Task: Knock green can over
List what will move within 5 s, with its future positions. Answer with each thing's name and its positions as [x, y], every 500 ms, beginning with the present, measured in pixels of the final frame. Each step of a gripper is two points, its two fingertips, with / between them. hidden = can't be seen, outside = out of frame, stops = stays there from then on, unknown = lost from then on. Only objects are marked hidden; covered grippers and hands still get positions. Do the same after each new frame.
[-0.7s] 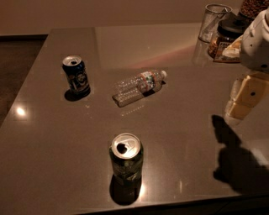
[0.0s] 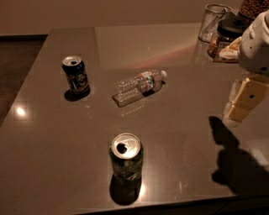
green can: [127, 160] [127, 160] [127, 160] [127, 160] [127, 160] [127, 160] [127, 160] [127, 156] [130, 145] [150, 123] [163, 117]
robot gripper: [220, 55]/[227, 125] [199, 65]/[212, 139] [179, 75]/[196, 153] [158, 87]/[178, 168] [142, 102]/[162, 186] [132, 113]/[152, 198] [124, 125]/[138, 188] [119, 132]/[127, 172] [121, 121]/[128, 157] [140, 102]/[146, 132] [153, 100]/[159, 127]

